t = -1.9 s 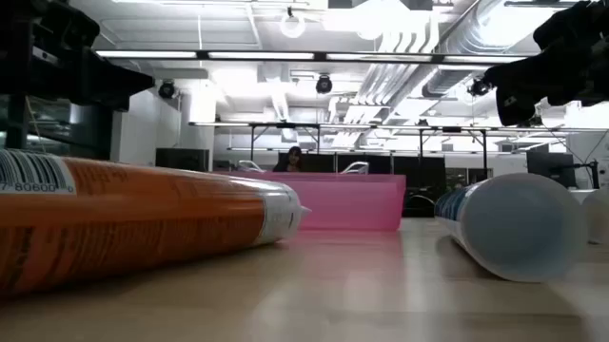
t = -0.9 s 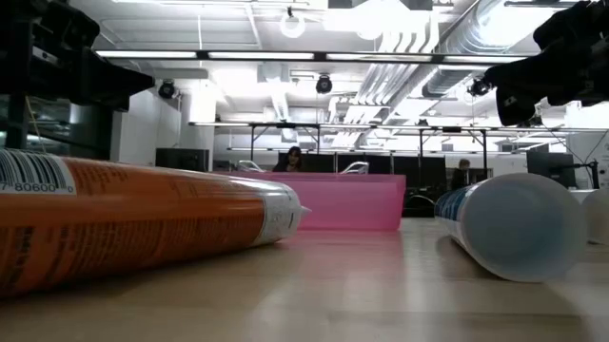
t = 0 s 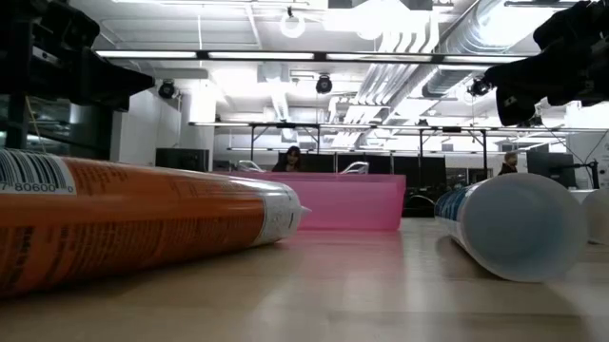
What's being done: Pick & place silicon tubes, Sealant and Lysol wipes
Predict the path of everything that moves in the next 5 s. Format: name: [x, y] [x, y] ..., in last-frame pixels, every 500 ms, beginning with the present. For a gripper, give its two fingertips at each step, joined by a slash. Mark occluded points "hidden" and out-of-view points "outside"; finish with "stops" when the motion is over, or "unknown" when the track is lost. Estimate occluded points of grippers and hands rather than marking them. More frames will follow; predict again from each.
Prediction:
robot's left gripper: [152, 84]/[151, 84] [152, 84]/[151, 84] [152, 85]/[152, 84] [153, 85]/[153, 85] [162, 94]/[162, 93] [157, 106]/[157, 105] [173, 125]/[174, 124] [155, 152]/[178, 144] [153, 176]/[184, 169] [157, 195]/[189, 190] [147, 213]/[179, 213]

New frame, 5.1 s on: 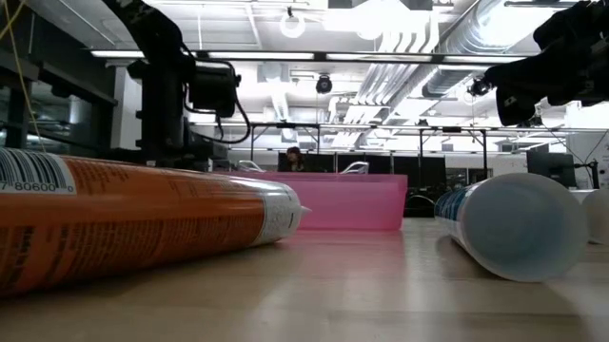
orange sealant tube: hidden hidden hidden hidden hidden hidden [189, 129] [231, 97] [245, 79] [263, 56] [268, 79]
robot's left gripper: [144, 215]/[176, 215] [129, 219]/[156, 223] [123, 226]/[145, 231] [119, 233]/[137, 239] [131, 222]/[148, 226] [146, 192]/[161, 193] [202, 133]/[216, 129] [249, 93]/[258, 87] [260, 77]/[268, 70] [275, 56]/[283, 50] [266, 82]/[279, 79]

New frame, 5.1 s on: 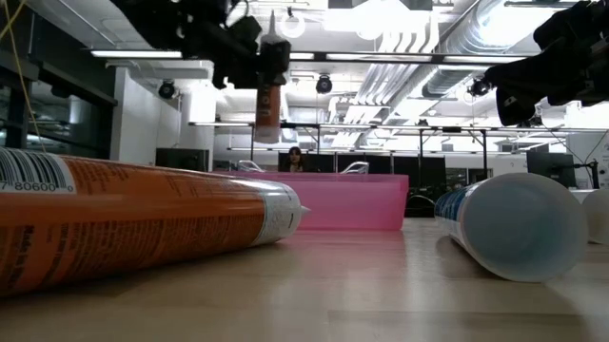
orange sealant tube: [269, 85] [276, 113] [275, 138] [273, 150] [273, 155] [272, 160] [279, 171] [286, 180] [294, 180] [301, 179] [304, 179]
robot's left gripper: [271, 87]/[284, 84] [275, 115]/[289, 114] [273, 133]/[288, 133] [269, 141]/[284, 142] [268, 148]/[282, 150] [269, 151]/[283, 152] [264, 150]/[291, 151] [265, 150]/[290, 152] [266, 151]/[289, 153] [280, 134]/[302, 136] [306, 95]/[325, 91]

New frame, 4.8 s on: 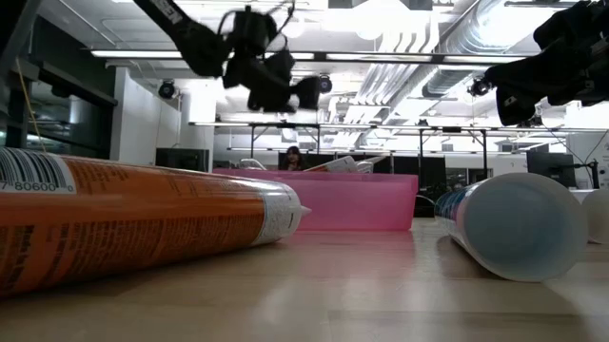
robot's left gripper: [298, 107]/[319, 106] [291, 85]/[309, 76] [272, 91]/[293, 73] [235, 81]/[261, 49] [201, 89]/[244, 49] [210, 122]/[259, 75] [209, 169]/[255, 135] [214, 180]/[268, 150] [204, 184]/[260, 163] [205, 183]/[263, 160] [205, 202]/[265, 185]

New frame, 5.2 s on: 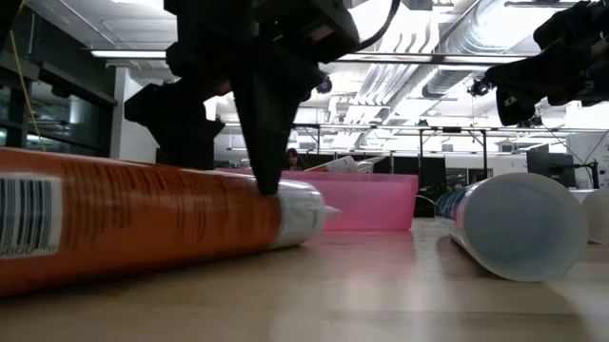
orange sealant tube: [149, 219] [145, 218] [141, 217] [147, 211] [160, 201] [215, 135] [310, 34] [368, 32] [389, 56] [357, 69] [307, 85]
robot's left gripper: [208, 210]/[268, 198] [189, 252]/[247, 253] [192, 253]/[247, 256] [200, 254]/[234, 256] [203, 252]/[234, 254] [294, 160]/[327, 147] [363, 25]/[394, 5] [397, 11]/outside [428, 26]/[451, 10] [369, 57]/[379, 47] [322, 80]/[326, 78]

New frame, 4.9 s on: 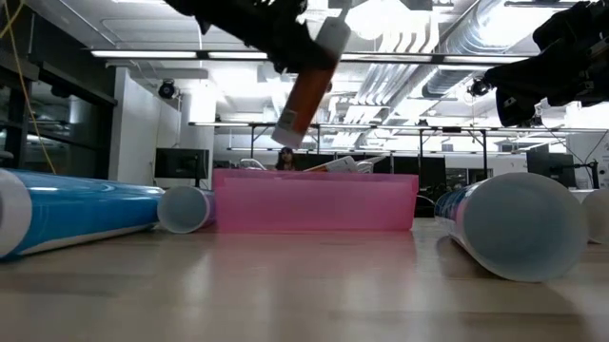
orange sealant tube: [311, 81] [292, 101] [285, 107] [291, 140] [292, 154] [293, 160] [304, 173] [308, 178] stops
robot's left gripper: [329, 72]/[333, 67] [309, 91]/[311, 91] [302, 104]/[303, 105] [308, 133]/[311, 134] [310, 147]/[312, 148] [309, 161]/[310, 162] [309, 160]/[311, 160] [309, 159]/[312, 160] [321, 134]/[324, 133] [353, 100]/[353, 99] [381, 76]/[381, 76]

